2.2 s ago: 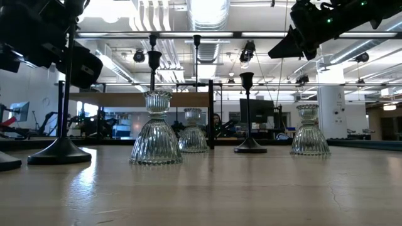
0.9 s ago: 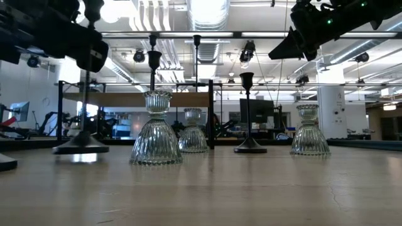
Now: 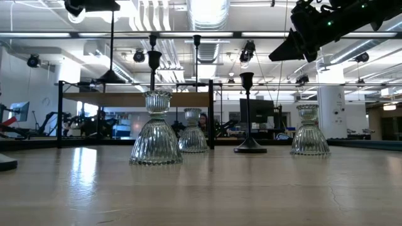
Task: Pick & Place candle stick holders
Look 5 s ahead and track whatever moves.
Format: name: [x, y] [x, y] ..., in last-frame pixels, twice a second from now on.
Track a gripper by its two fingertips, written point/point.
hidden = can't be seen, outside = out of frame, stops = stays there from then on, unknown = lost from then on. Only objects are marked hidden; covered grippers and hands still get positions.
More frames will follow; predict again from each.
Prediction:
black metal candlestick holder: [112, 40] [116, 50] [119, 60] [117, 67] [115, 70] [114, 70] [114, 69] [114, 66] [112, 69] stops
robot's left gripper: [120, 10]/[120, 9] [115, 6]/[115, 6] [124, 45]/[125, 45] [121, 50]/[121, 50] [118, 54]/[119, 54] [118, 53]/[119, 53] [117, 53]/[118, 53] [116, 49]/[117, 49] [116, 51]/[117, 51] stops
robot's right gripper: [269, 57]/[270, 58] [266, 48]/[267, 50] [266, 48]/[267, 49] [266, 51]/[268, 52] stops

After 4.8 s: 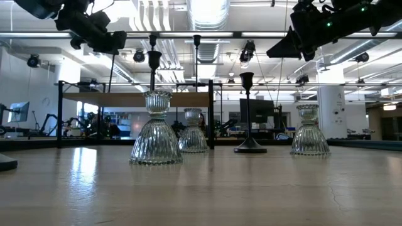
robot's left gripper: [116, 52]/[117, 52] [115, 53]/[117, 53] [116, 52]/[117, 52] [116, 52]/[117, 52] [116, 52]/[117, 52] [115, 53]/[117, 53] [115, 54]/[117, 54] [113, 55]/[119, 56] [111, 51]/[118, 51] [111, 51]/[117, 50] [111, 30]/[113, 24]

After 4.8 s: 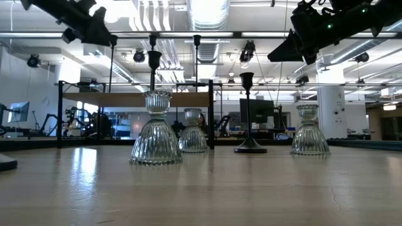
robot's left gripper: [109, 44]/[114, 41] [99, 16]/[98, 8] [93, 21]/[89, 11] [93, 21]/[86, 11] [100, 33]/[93, 26] [118, 50]/[111, 44] [123, 67]/[117, 62] [73, 61]/[60, 49] [3, 49]/outside [10, 28]/outside [2, 14]/outside

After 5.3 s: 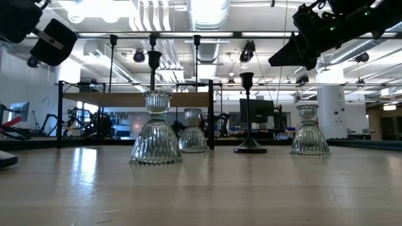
black metal candlestick holder: [6, 158] hidden [48, 69] [82, 34] [103, 24] [115, 30] [128, 36] [128, 45] [130, 50] [129, 52] [119, 54]
robot's left gripper: outside [7, 7]/outside [74, 14]/[71, 12] outside outside outside [131, 13]/[132, 12] [136, 26]/[136, 25] [134, 35]/[134, 35] [133, 38]/[133, 38] [123, 39]/[123, 39]

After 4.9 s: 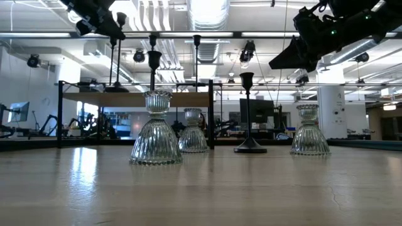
black metal candlestick holder: [119, 54] [119, 54] [116, 56] [106, 61] [98, 79] [96, 91] [73, 89] [25, 71] [4, 84] [4, 119] hidden
robot's left gripper: [123, 39]/[123, 38] [124, 41]/[124, 41] [123, 35]/[124, 35] [111, 38]/[111, 38] [109, 65]/[109, 64] [107, 69]/[107, 68] [93, 63]/[92, 62] [47, 26]/[44, 25] outside outside outside

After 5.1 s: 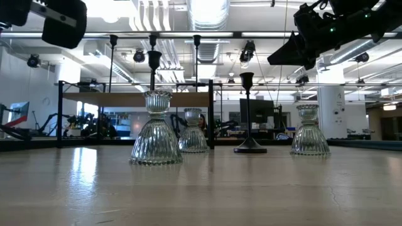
robot's left gripper: outside outside outside outside outside outside outside outside outside [115, 34]/[112, 35] [118, 64]/[110, 61]

